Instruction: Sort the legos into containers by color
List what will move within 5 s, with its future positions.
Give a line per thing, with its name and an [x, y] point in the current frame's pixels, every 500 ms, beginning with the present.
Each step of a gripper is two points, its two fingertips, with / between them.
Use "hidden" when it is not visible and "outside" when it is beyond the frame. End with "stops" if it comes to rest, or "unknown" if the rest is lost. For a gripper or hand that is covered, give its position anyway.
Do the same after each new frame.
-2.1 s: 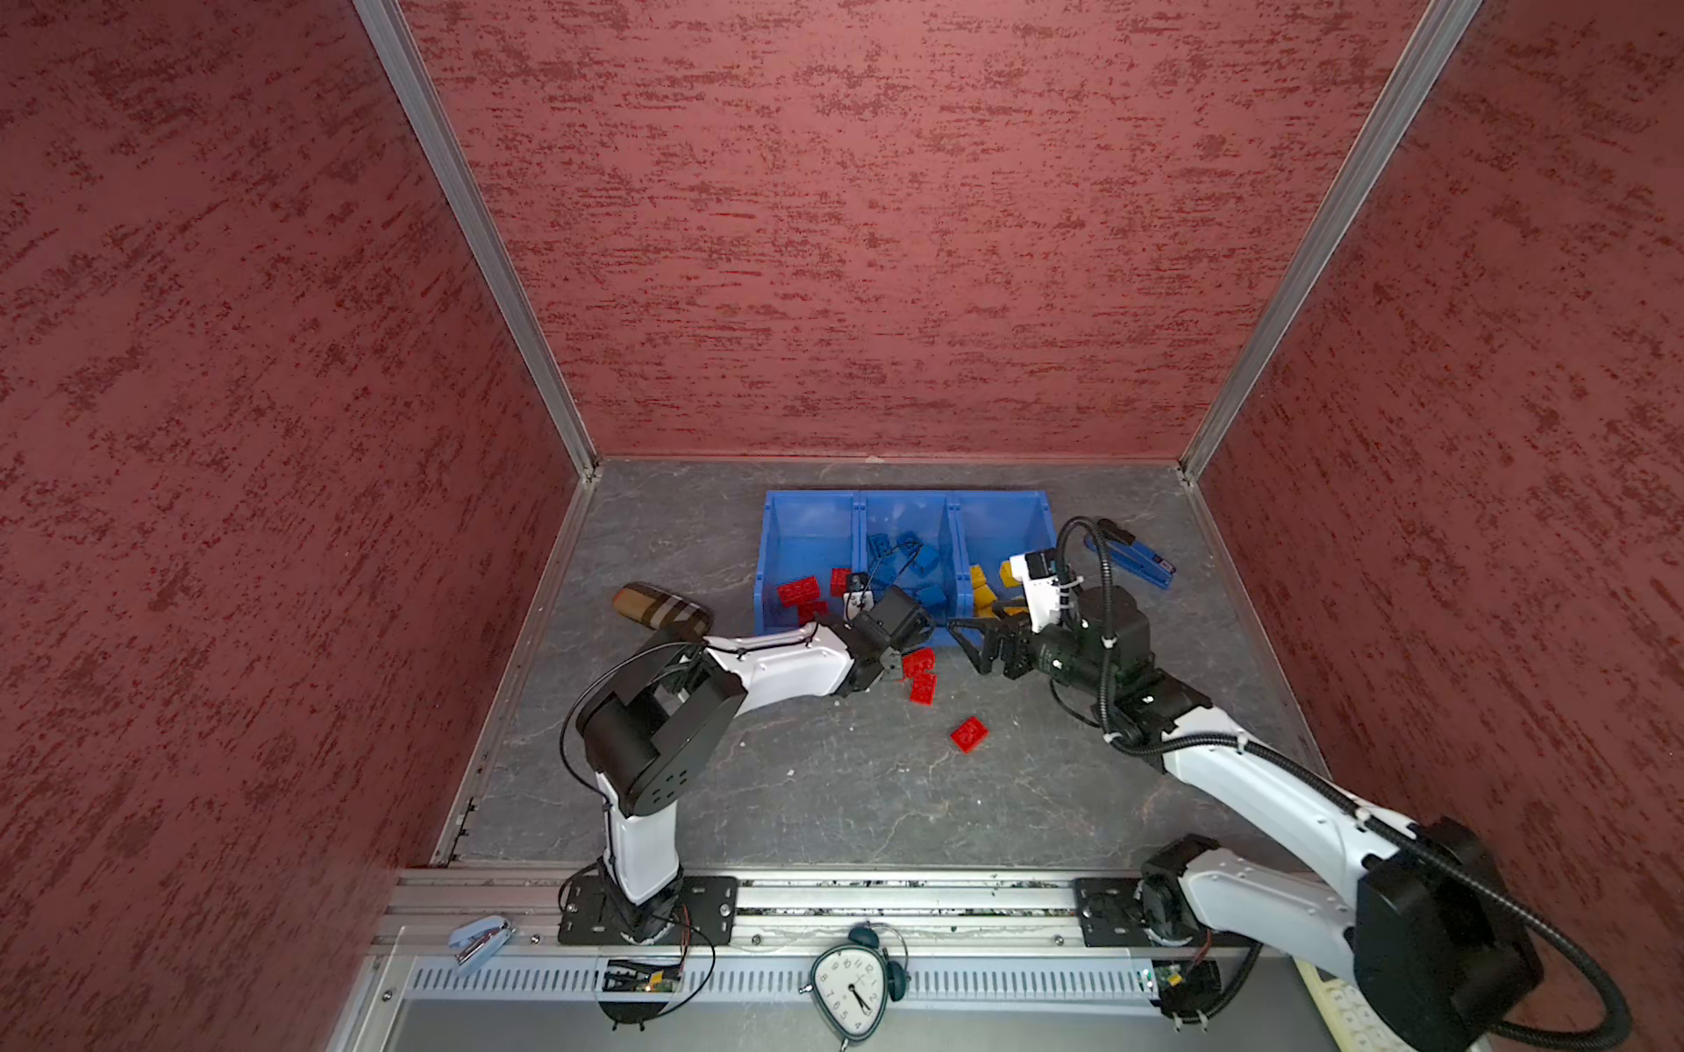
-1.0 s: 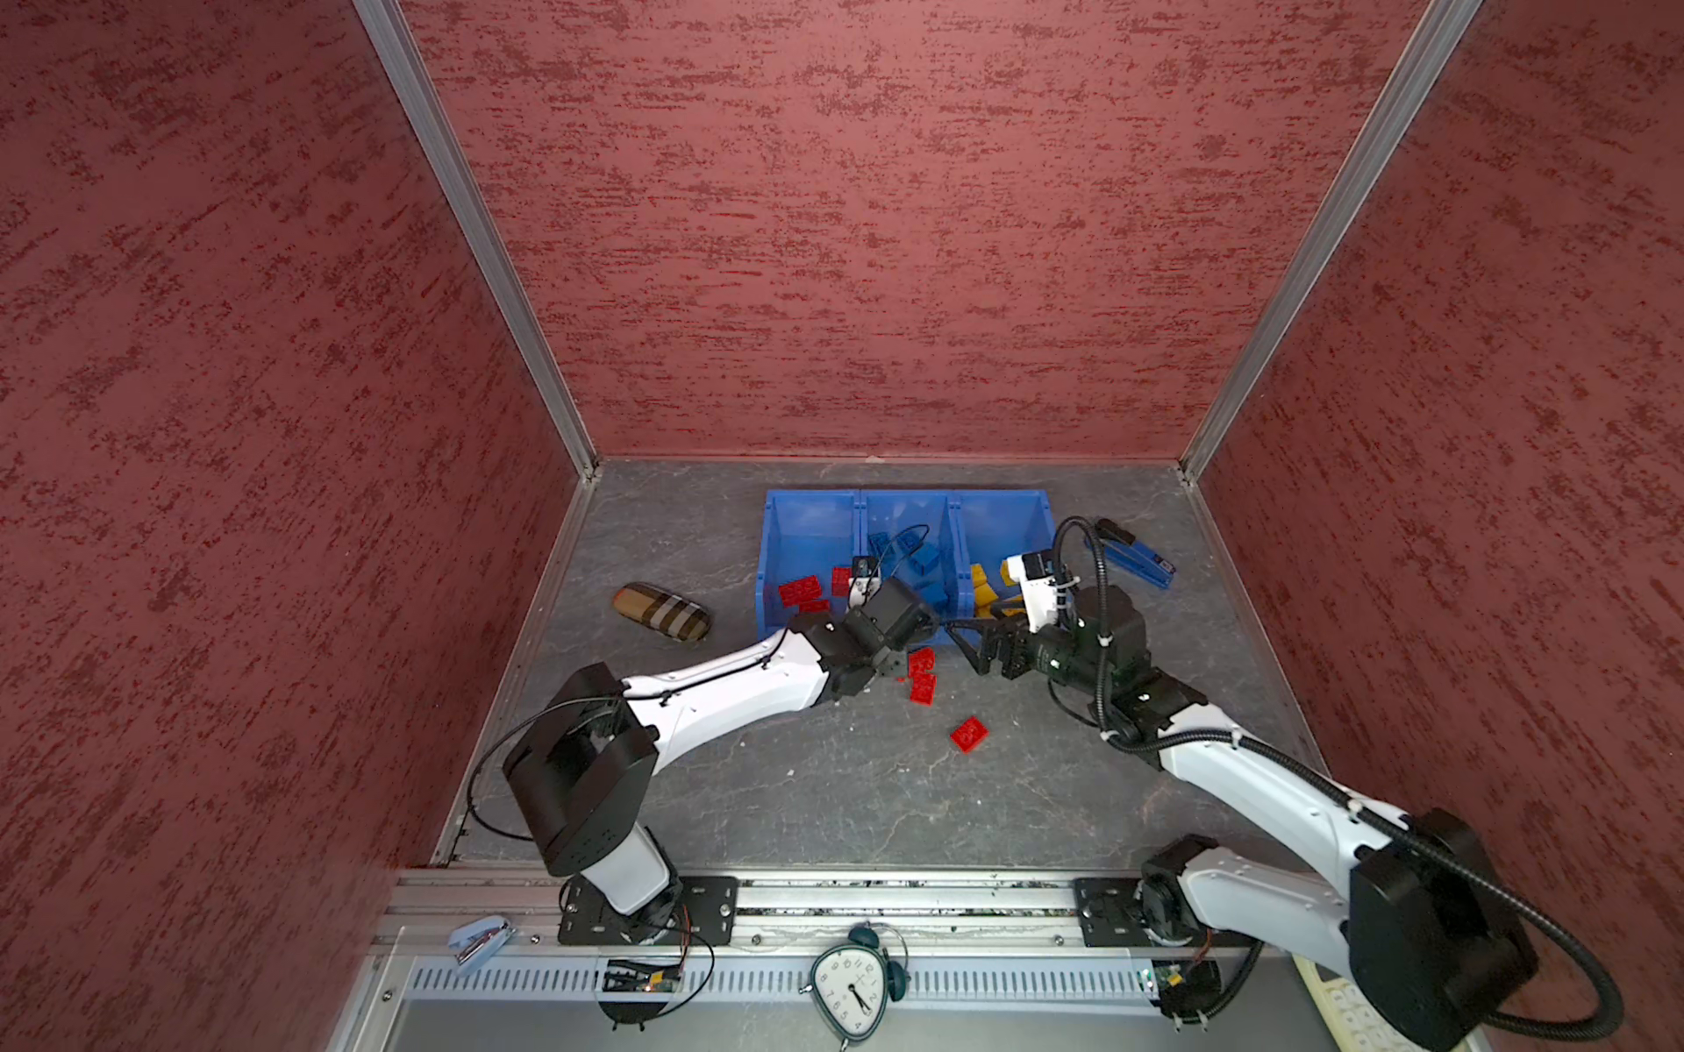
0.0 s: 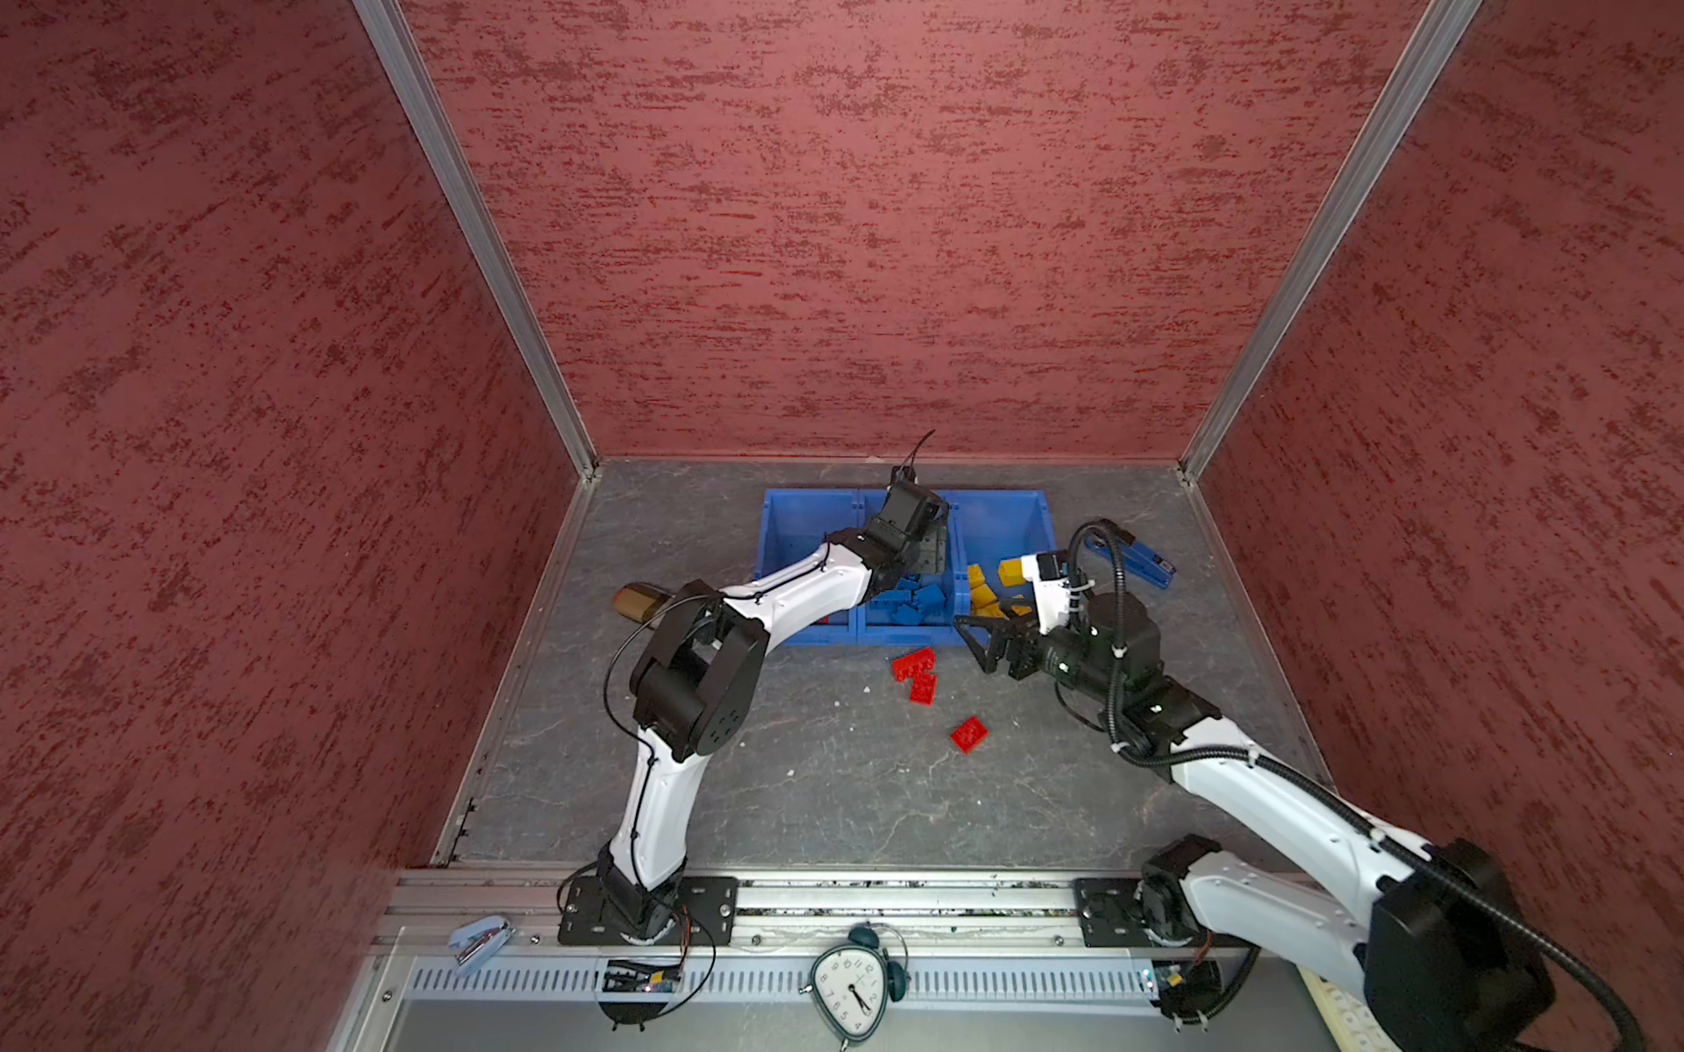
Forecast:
red lego brick: [913, 663] [913, 663] hidden hidden hidden [939, 655] [949, 657] [952, 655] [932, 639] [908, 623] hidden
robot's left gripper: [893, 538]/[937, 541] [899, 572]/[963, 586] [886, 662]/[933, 684] [896, 674]/[921, 688] [883, 661]/[910, 676] [905, 658]/[928, 673] [919, 670]/[943, 689] [923, 661]/[947, 679] [934, 665]/[944, 672] [869, 608]/[882, 612] [799, 539]/[811, 538]
robot's right gripper: [956, 619]/[999, 603] [969, 615]/[1020, 611] [997, 624]/[1054, 630] [1000, 621]/[1058, 629] [1002, 620]/[1059, 628] [1005, 615]/[1062, 624] [1005, 615]/[1063, 624] [1005, 615]/[1063, 624] [997, 619]/[1054, 624] [977, 625]/[1029, 620] [983, 620]/[1036, 615]

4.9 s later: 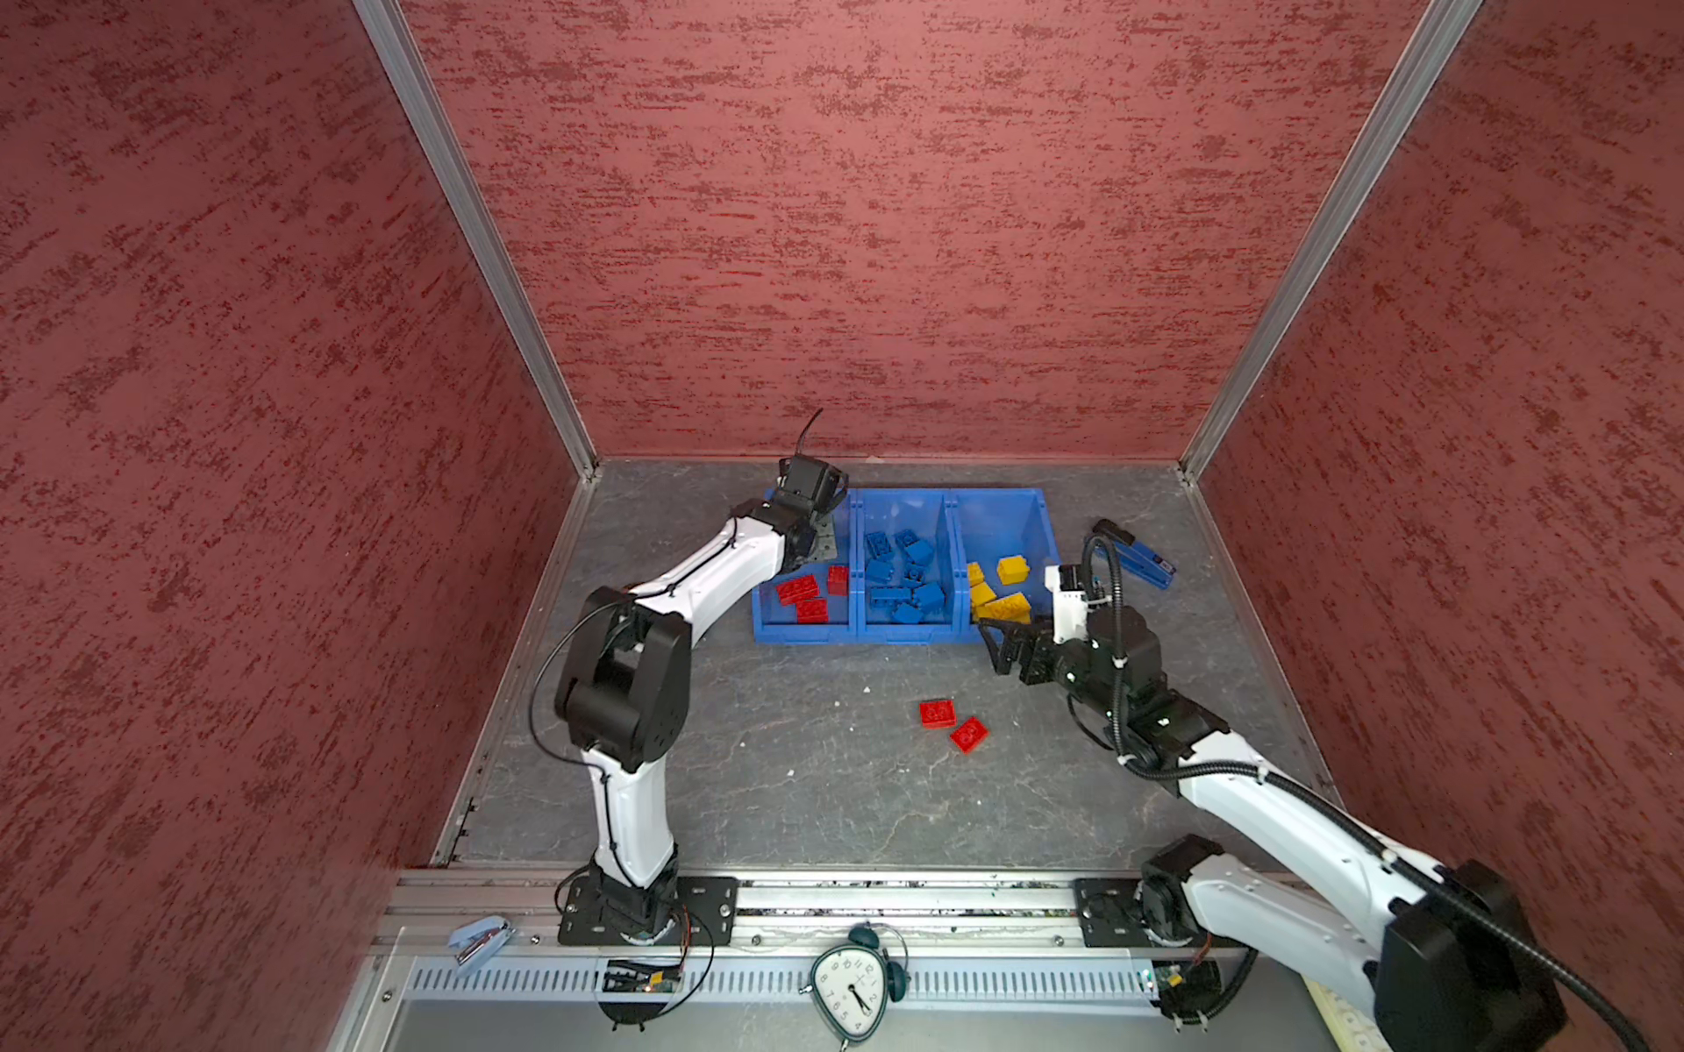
robot's left gripper: [799, 542]/[811, 540] [791, 551]/[834, 543] [878, 604]/[942, 627] [907, 703]/[943, 748] [932, 699]/[949, 736] [937, 707]/[946, 724] [900, 675]/[914, 689] [825, 585]/[843, 590] [802, 546]/[820, 547] [795, 551]/[839, 552] [891, 590]/[945, 630]
robot's right gripper: [981, 622]/[1034, 617] [986, 620]/[1039, 615] [991, 615]/[1046, 614] [1006, 609]/[1065, 614] [1003, 636]/[1060, 638] [1007, 671]/[1067, 679] [990, 670]/[1041, 664] [958, 679]/[1004, 652] [948, 670]/[994, 637] [962, 653]/[1015, 627] [1003, 639]/[1065, 634]

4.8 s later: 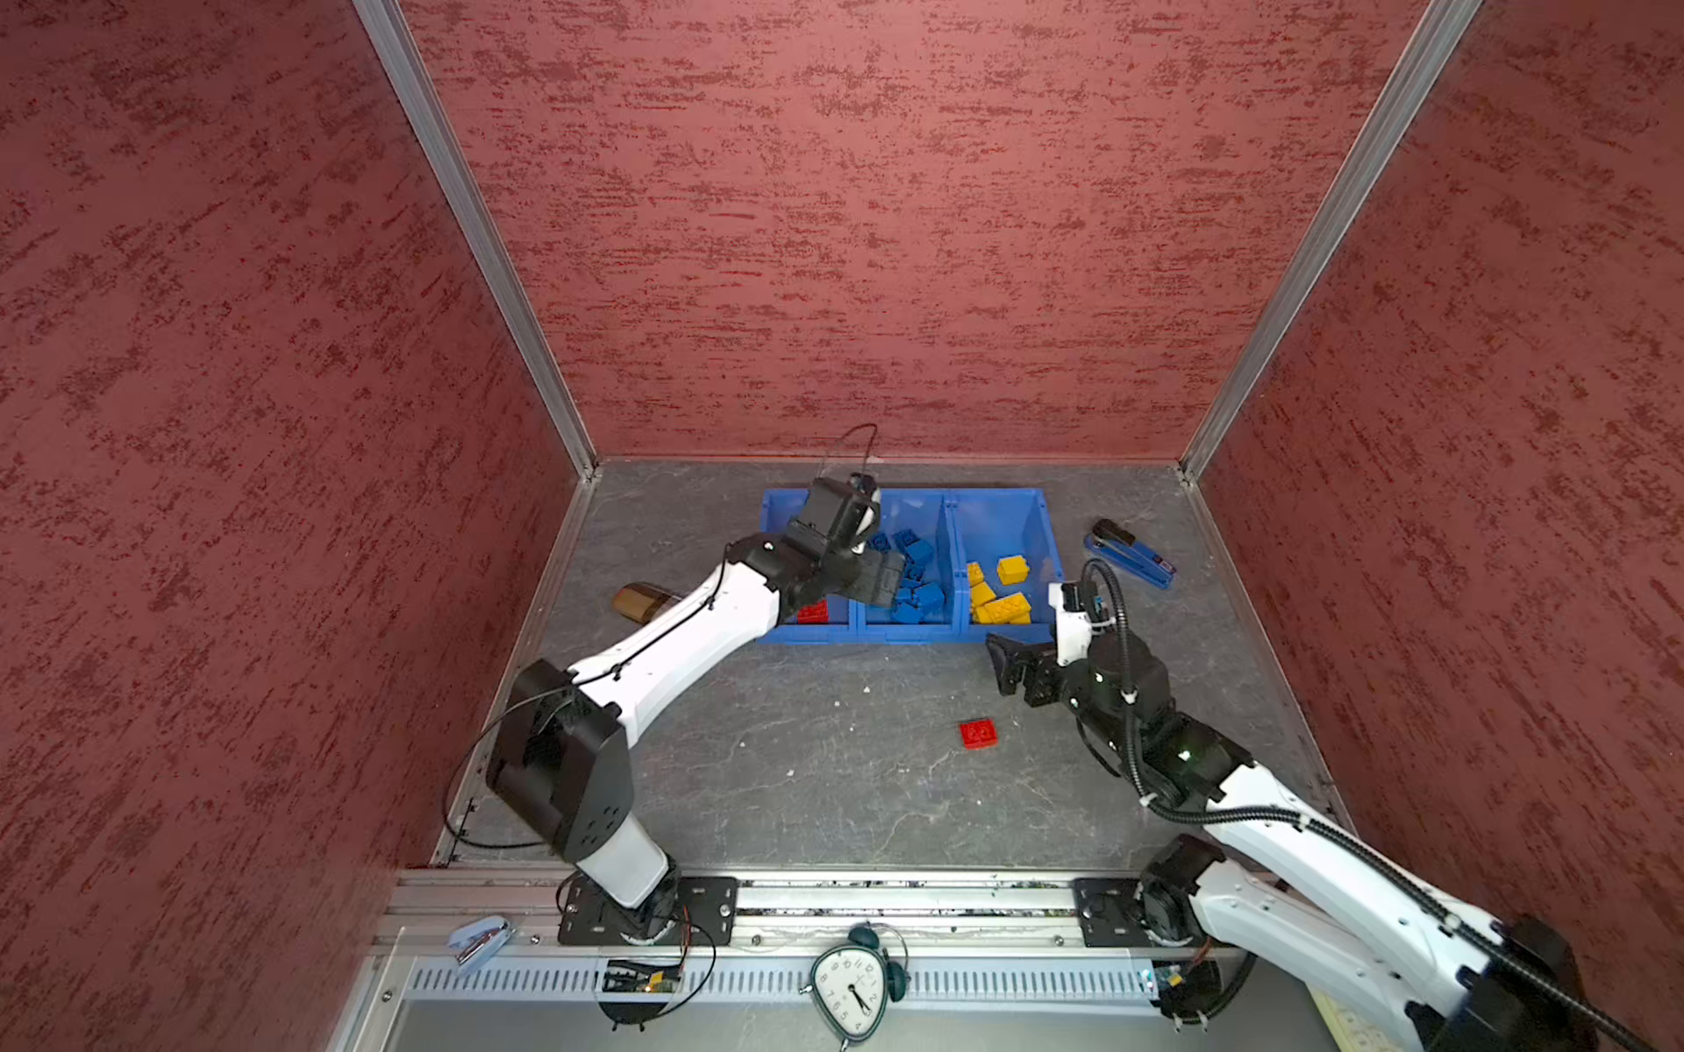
red lego brick: [976, 731] hidden hidden hidden hidden hidden hidden hidden [818, 563] stops
robot's left gripper: [835, 554]/[895, 572] [957, 674]/[994, 735] [971, 705]/[996, 756] [974, 716]/[990, 755] [949, 712]/[959, 729] [867, 593]/[885, 601] [813, 557]/[831, 556] [814, 551]/[832, 548] [785, 547]/[838, 539] [648, 598]/[718, 575] [587, 662]/[649, 633]
robot's right gripper: [987, 639]/[1047, 627] [1033, 651]/[1097, 661] [1072, 661]/[1135, 689] [1088, 659]/[1149, 694] [1061, 651]/[1122, 676] [982, 642]/[1031, 633] [946, 621]/[993, 610] [968, 599]/[1020, 599] [990, 600]/[1045, 606] [1075, 578]/[1144, 595] [1105, 586]/[1168, 601]

